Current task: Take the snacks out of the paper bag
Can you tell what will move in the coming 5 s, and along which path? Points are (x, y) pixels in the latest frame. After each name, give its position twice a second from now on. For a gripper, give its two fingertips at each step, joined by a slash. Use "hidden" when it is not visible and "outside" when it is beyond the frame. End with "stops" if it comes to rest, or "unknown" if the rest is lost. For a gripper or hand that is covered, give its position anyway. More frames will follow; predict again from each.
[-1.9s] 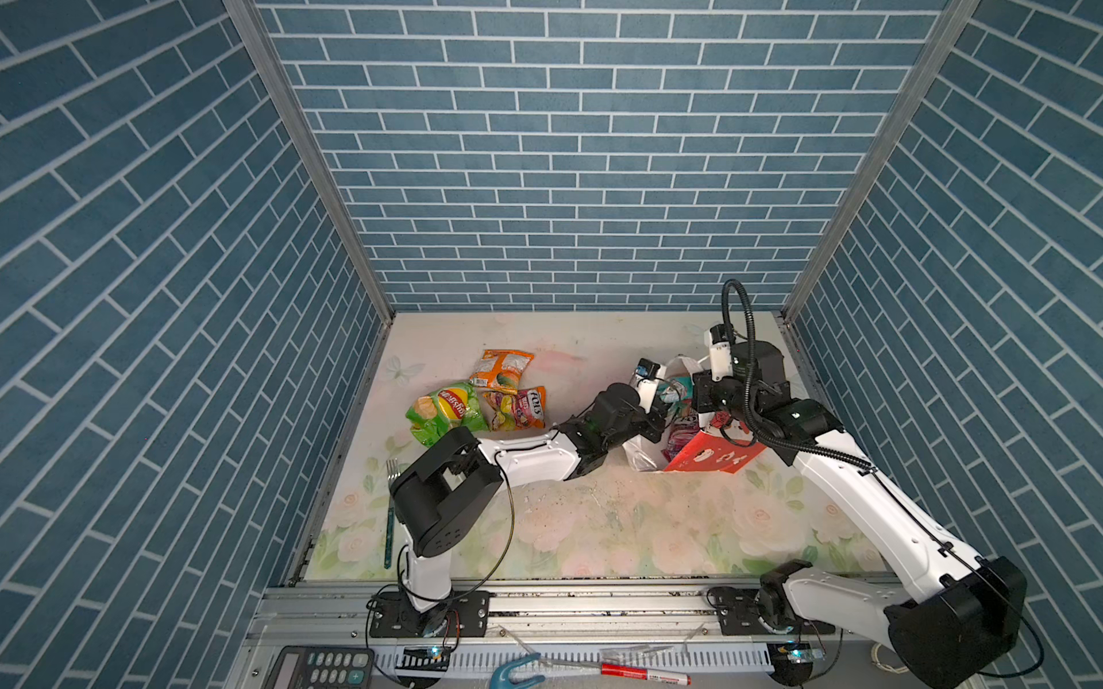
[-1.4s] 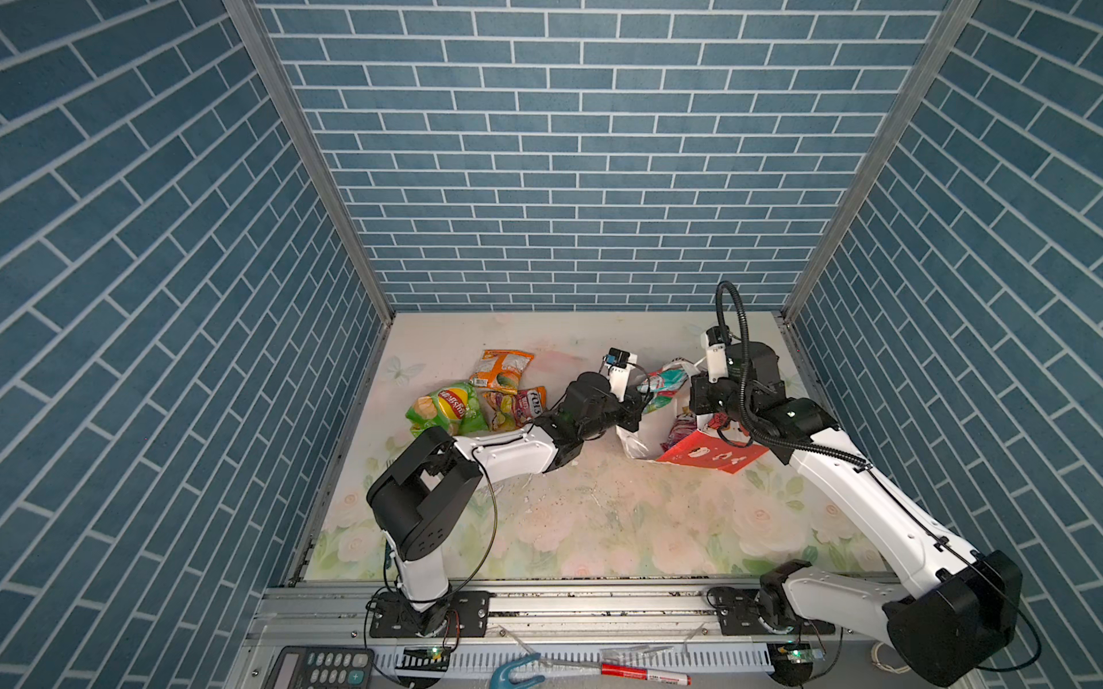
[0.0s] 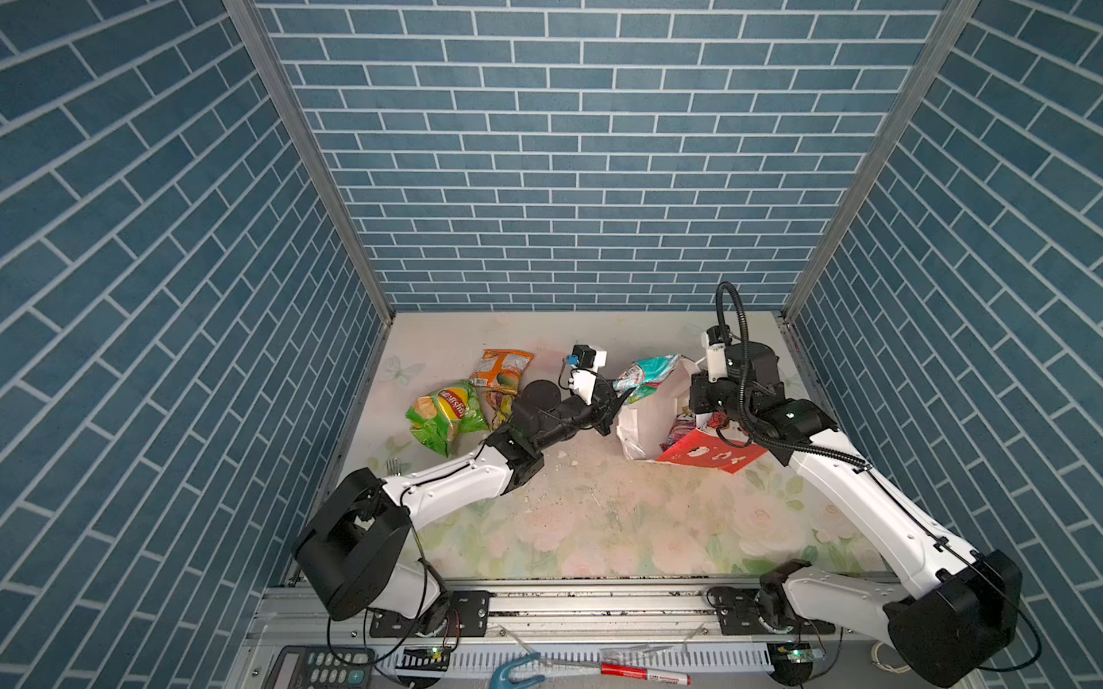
teal snack packet: (645, 377) (619, 378) (567, 370) (519, 369) (484, 380) hidden hidden hidden hidden (489, 386) (489, 386)
green chips bag: (446, 415) (446, 415) (446, 415) (442, 415) (431, 412) (428, 411) (426, 411) stops
robot's left gripper: (631, 383)/(634, 385) (610, 386)/(613, 388) (553, 381)/(557, 382) (510, 382)/(514, 382) (489, 387)/(492, 387) (492, 381)/(495, 381) (488, 377)/(511, 374) (488, 358)/(534, 356) (514, 355)/(561, 360) (543, 372)/(585, 387) (550, 358)/(592, 379)

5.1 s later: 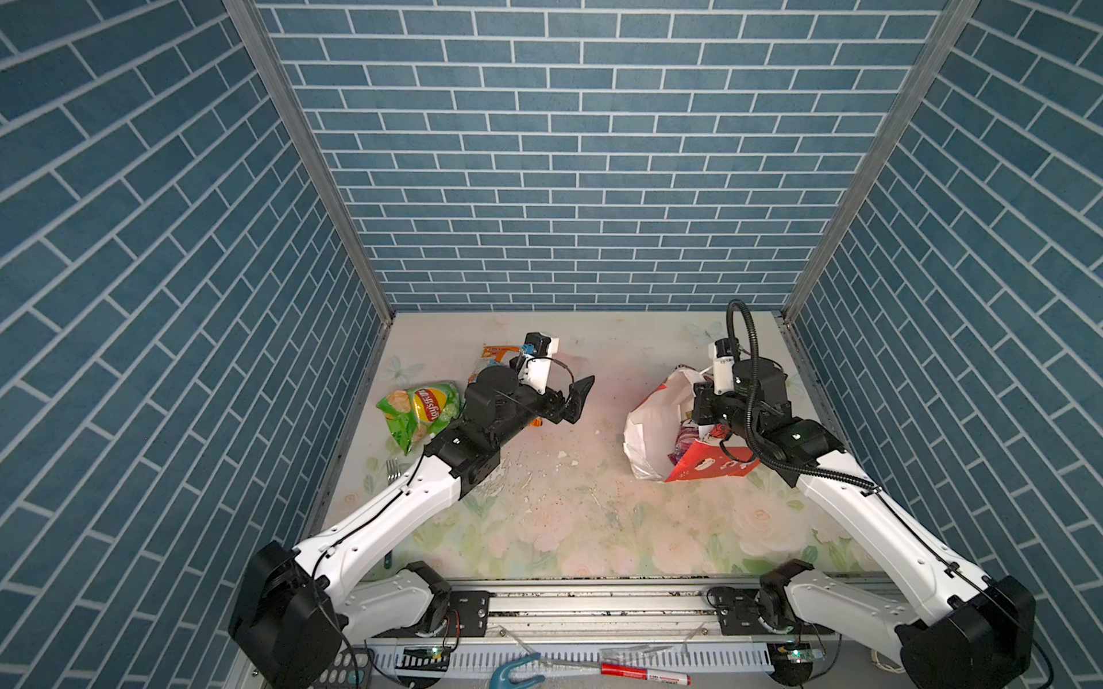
red and white paper bag: (686, 431) (688, 432) (692, 432) (688, 428) (677, 421) (669, 420) stops
purple candy packet: (688, 443) (691, 443) (693, 439) (686, 433) (668, 430) (659, 430) (657, 432) (656, 433) (656, 433) (657, 432) hidden
robot's left gripper: (553, 359)/(594, 380) (579, 371)/(613, 394) (598, 382)/(630, 408) (605, 390)/(637, 415) (602, 386)/(635, 411) (632, 401)/(660, 426) (639, 412)/(667, 434) (641, 417)/(673, 443) (649, 417)/(682, 442) (655, 419)/(681, 436) (664, 426)/(667, 428)
robot's right gripper: (696, 387)/(697, 387) (694, 394)/(695, 393) (686, 387)/(687, 387) (677, 381)/(677, 381) (661, 366)/(662, 365) (652, 370)/(653, 369) (650, 377)/(651, 376) stops

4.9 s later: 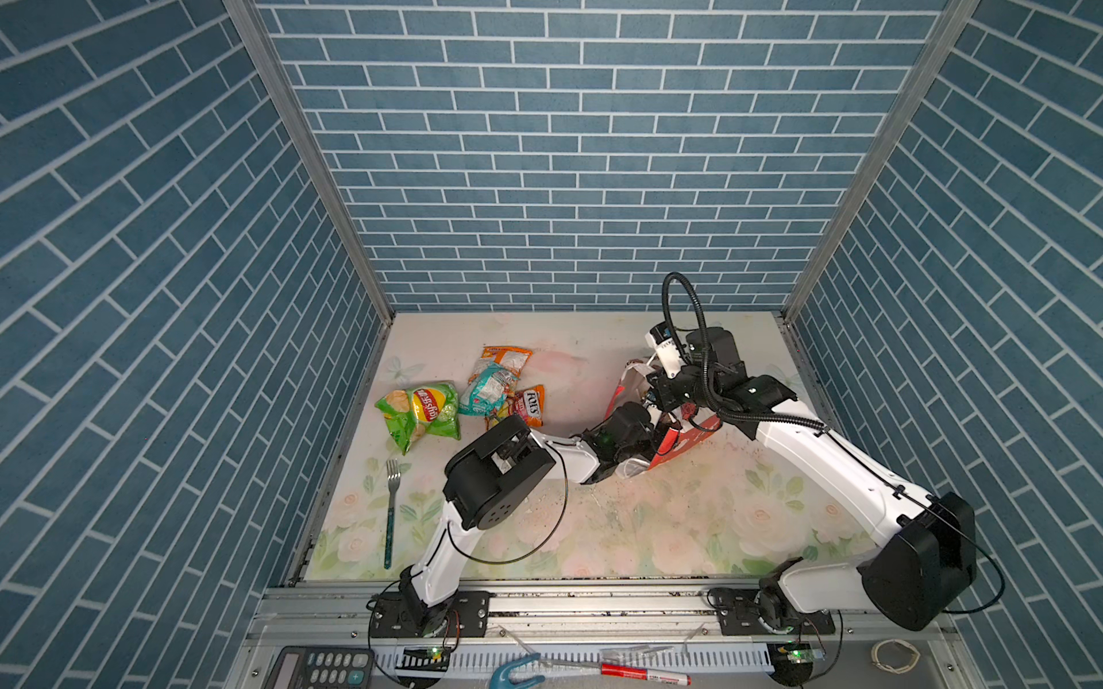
robot's left gripper: (664, 426)/(668, 428) (654, 428)/(657, 430) (644, 422)/(648, 424) (642, 404)/(645, 405) (636, 402)/(639, 403) (636, 405)/(639, 407) (637, 405)/(640, 407) (636, 406)/(639, 407) (635, 406)/(638, 408) (633, 402)/(636, 403) (627, 401)/(631, 402)

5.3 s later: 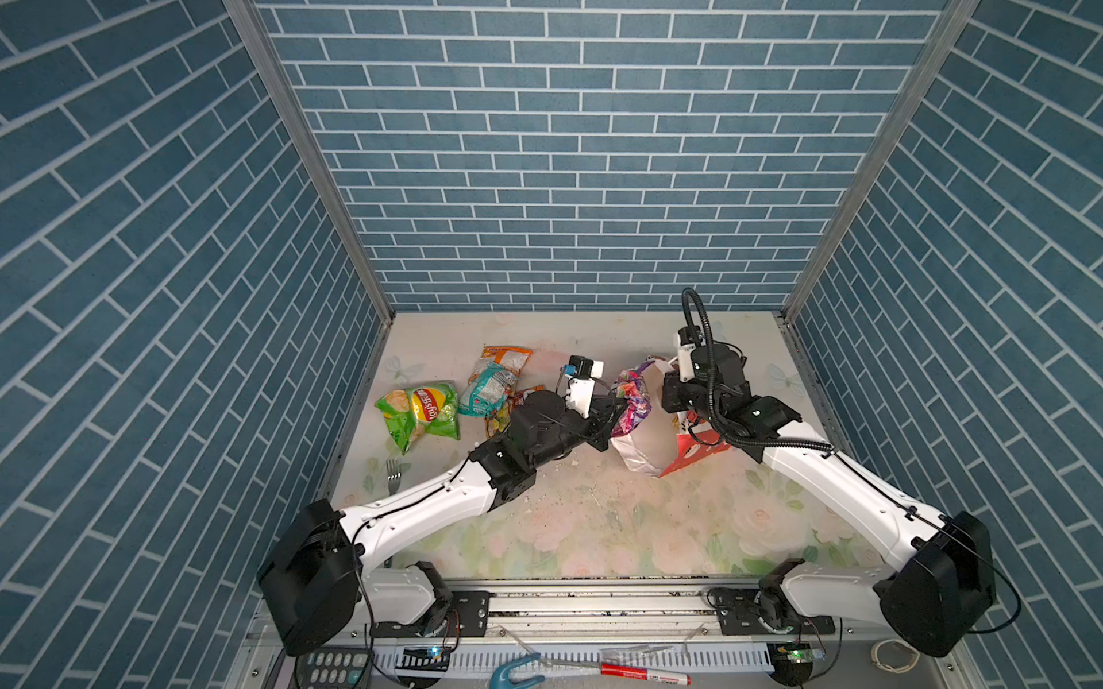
purple candy packet: (631, 400) (608, 391) (548, 370) (502, 374) (538, 449) (553, 479) stops
robot's left gripper: (625, 400)/(628, 401) (605, 394)/(608, 395) (560, 380)/(564, 382) (525, 383)/(529, 383) (497, 381)/(538, 384) (503, 382)/(550, 387) (511, 382)/(558, 389) (512, 381)/(559, 387) (516, 381)/(563, 388) (532, 380)/(578, 390) (578, 379)/(617, 397)
robot's right gripper: (667, 376)/(668, 376) (667, 376)/(668, 376) (669, 376)/(669, 376) (670, 378)/(671, 378) (668, 377)/(669, 377) (665, 382)/(666, 382) (664, 393)/(665, 392) (667, 402)/(668, 402) (680, 397)/(681, 396) (677, 389)/(678, 388) (680, 382)/(680, 381)

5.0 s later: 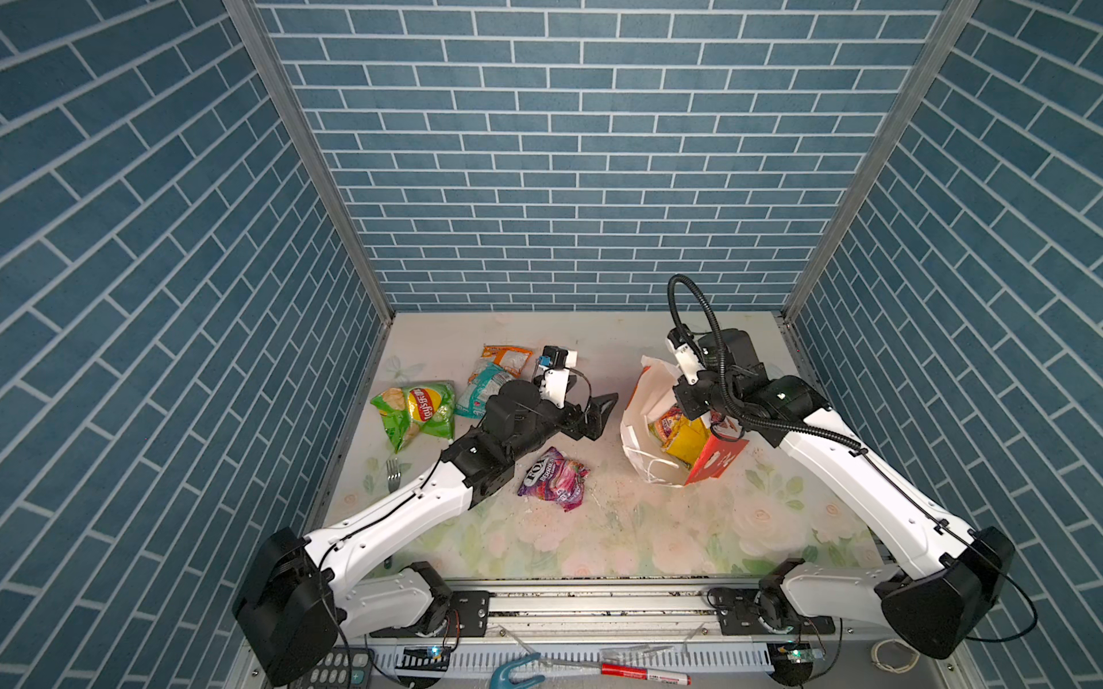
red and white paper bag: (681, 427) (696, 408) (678, 378) (658, 406) (654, 412) stops
yellow snack packet: (681, 436) (691, 417) (683, 385) (663, 412) stops
robot's left gripper: (578, 379)/(617, 397) (586, 373)/(625, 391) (584, 373)/(624, 391) (591, 392)/(624, 407) (623, 410)/(653, 427) (643, 402)/(672, 418) (646, 402)/(674, 418) (641, 403)/(669, 419) (635, 406)/(662, 422) (645, 412)/(663, 424) (645, 415)/(659, 424)
robot's right gripper: (680, 382)/(680, 381) (717, 345)/(718, 345) (685, 330)/(685, 329) (635, 365)/(636, 364) (638, 369)/(639, 368) stops

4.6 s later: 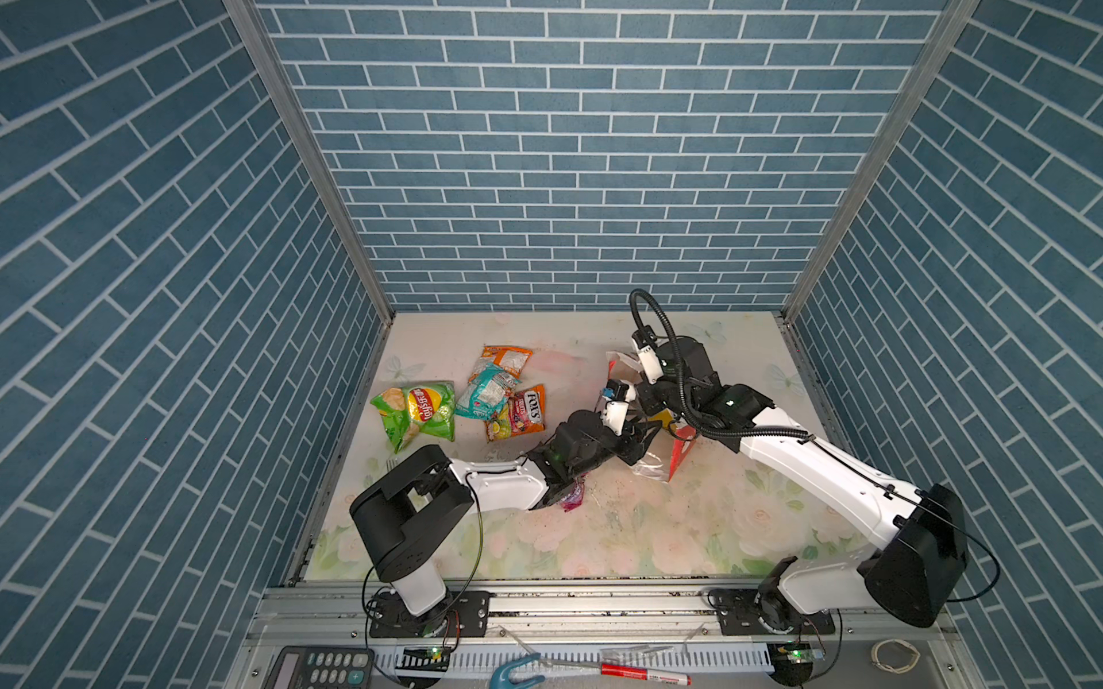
robot's left gripper: (645, 414)/(662, 424) (645, 417)/(659, 426) (649, 413)/(670, 426) (649, 413)/(680, 434) (650, 412)/(677, 432) (647, 419)/(671, 434) (650, 409)/(682, 426) (647, 407)/(680, 419) (640, 400)/(674, 409) (639, 393)/(666, 399) (650, 397)/(651, 397)

